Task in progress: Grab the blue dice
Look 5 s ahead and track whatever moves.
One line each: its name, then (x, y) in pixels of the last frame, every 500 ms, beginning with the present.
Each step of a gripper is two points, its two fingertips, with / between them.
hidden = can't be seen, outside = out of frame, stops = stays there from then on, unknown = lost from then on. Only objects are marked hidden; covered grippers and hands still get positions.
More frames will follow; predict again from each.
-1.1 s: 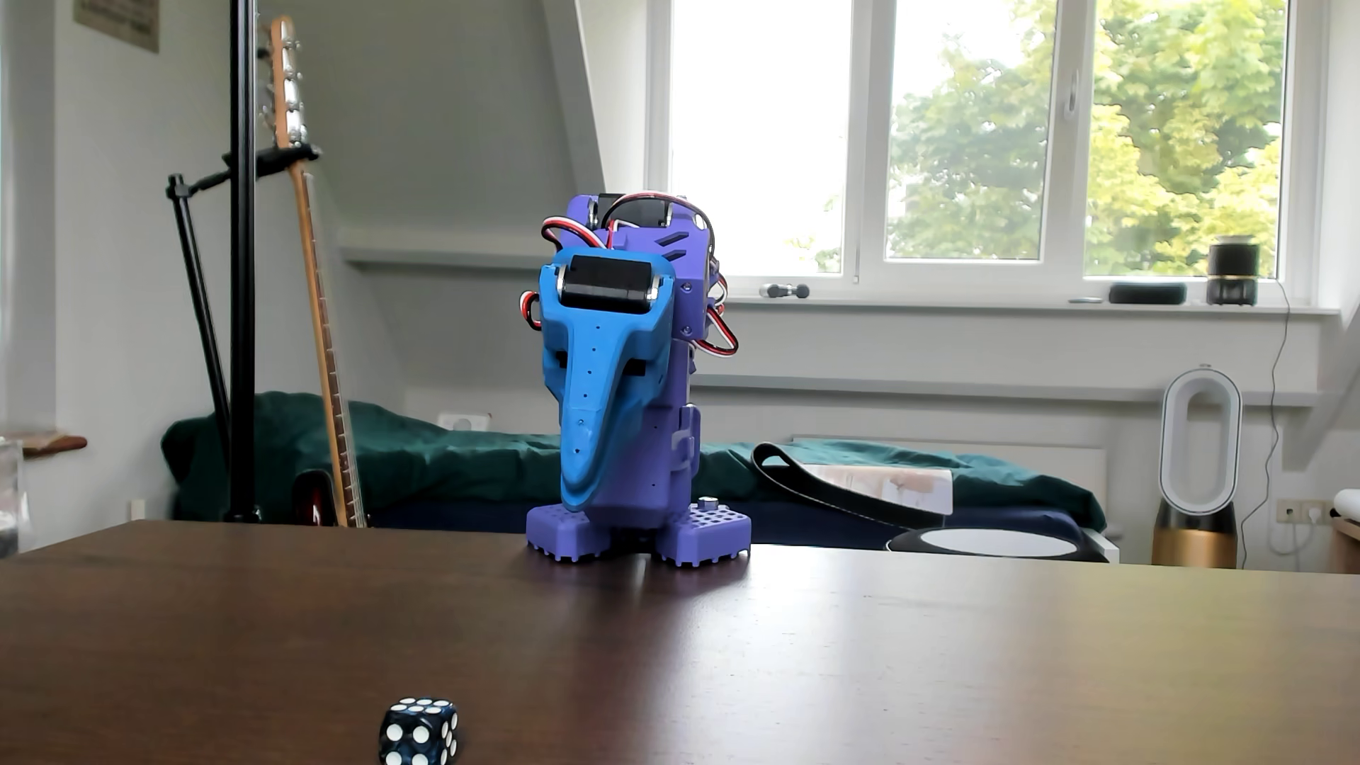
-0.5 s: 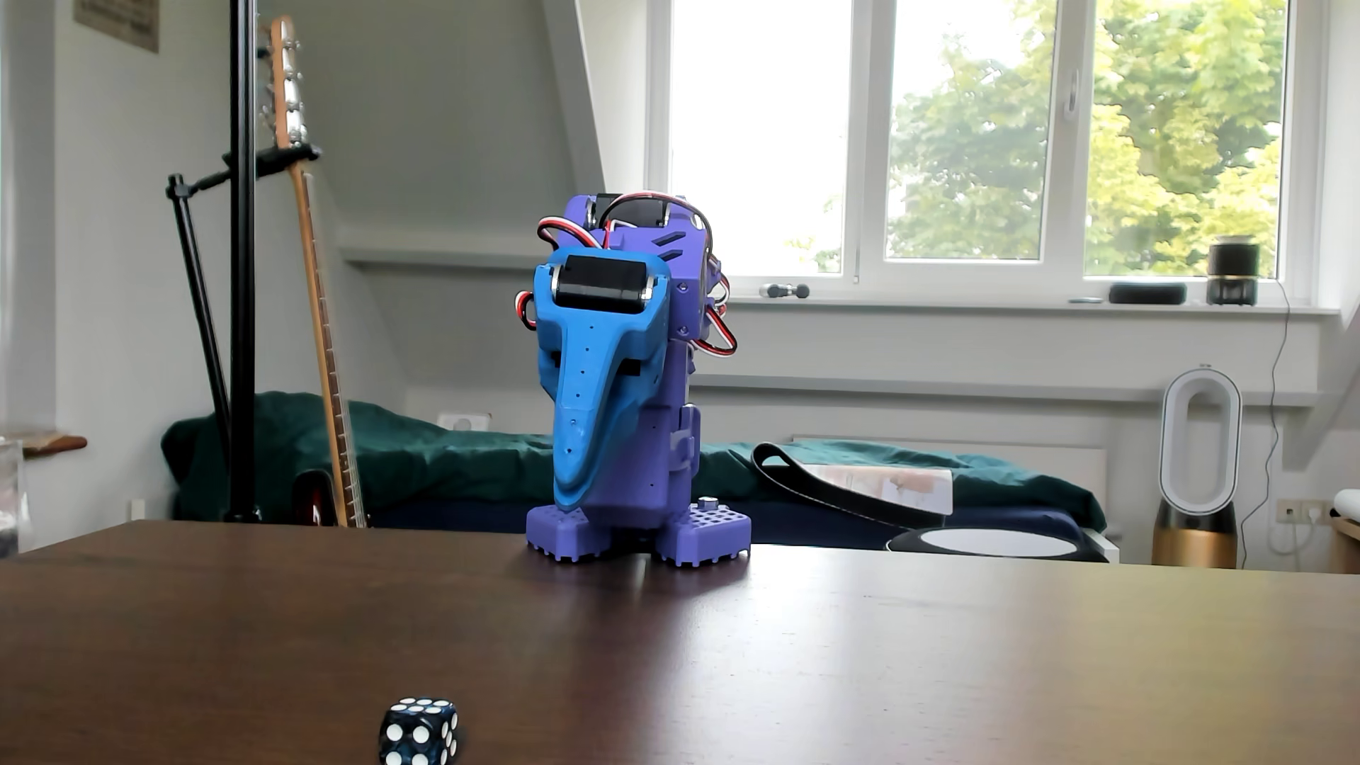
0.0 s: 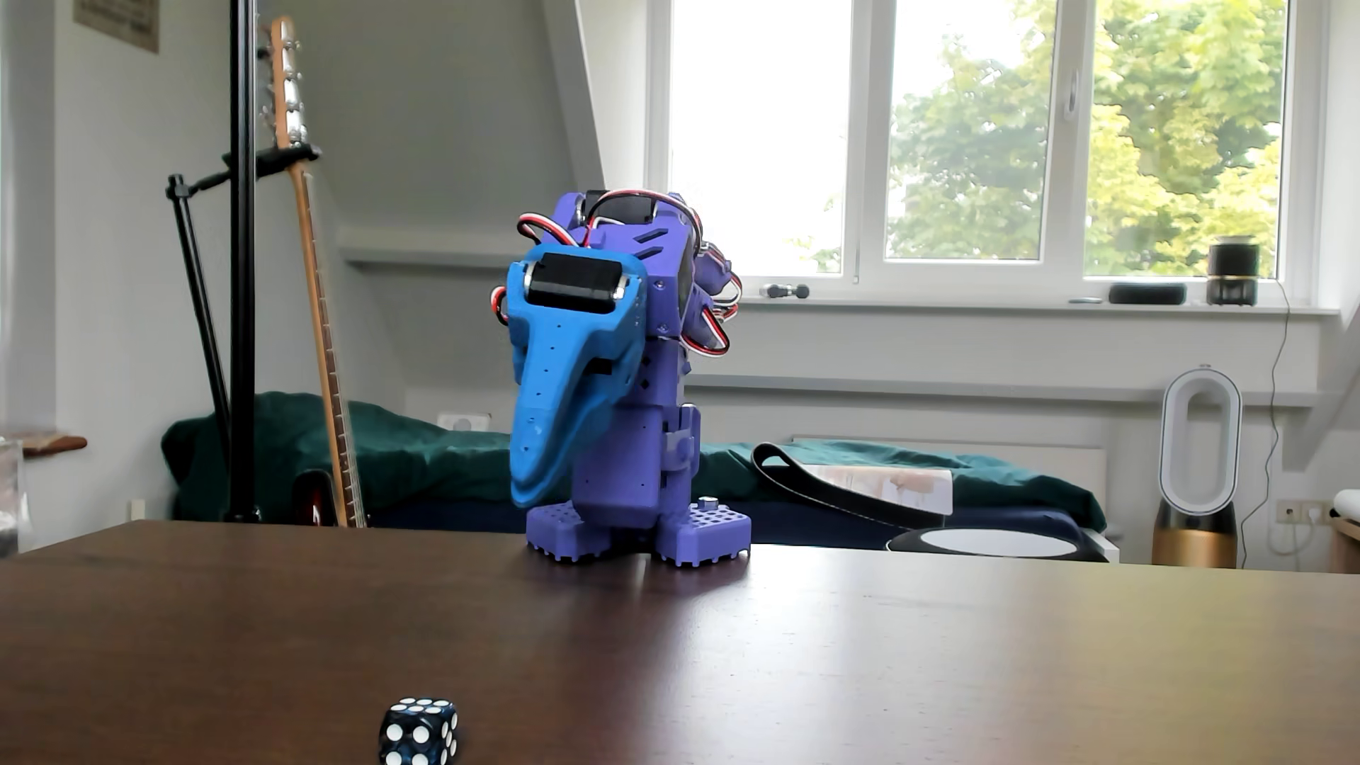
dark blue dice with white dots: (419, 735) (419, 735) (419, 735) (419, 735) (419, 735) (419, 735) (419, 735) (419, 732) (409, 681) (512, 503) (813, 229)
blue robot gripper: (521, 491)/(523, 506) (580, 298)/(578, 301) (593, 437)/(577, 423) (523, 656)/(494, 629) (480, 733)/(447, 693) (372, 764)/(355, 735) (378, 764)/(363, 740) (413, 764)/(397, 739) (384, 718)/(388, 697) (487, 527)/(491, 530) (811, 224)/(785, 265)

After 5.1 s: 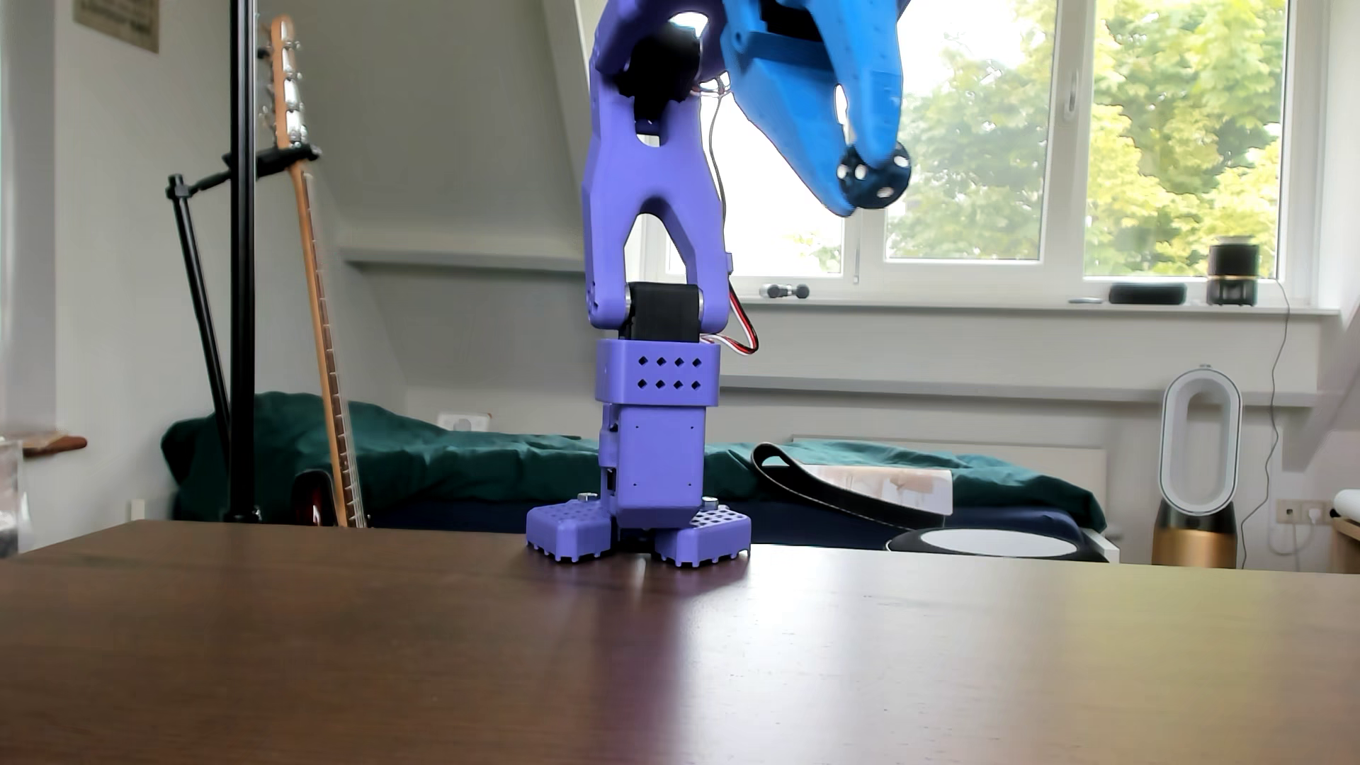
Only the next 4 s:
dark blue dice with white dots: (873, 174) (861, 350) (909, 710) hidden hidden hidden hidden hidden hidden
blue robot gripper: (876, 164)/(844, 213) (838, 71)/(801, 152) (858, 35)/(802, 154) (792, 127)/(751, 217) (625, 353)/(627, 361) (616, 392)/(617, 402) (608, 431)/(608, 442) (603, 485)/(603, 498) (603, 497)/(603, 510)

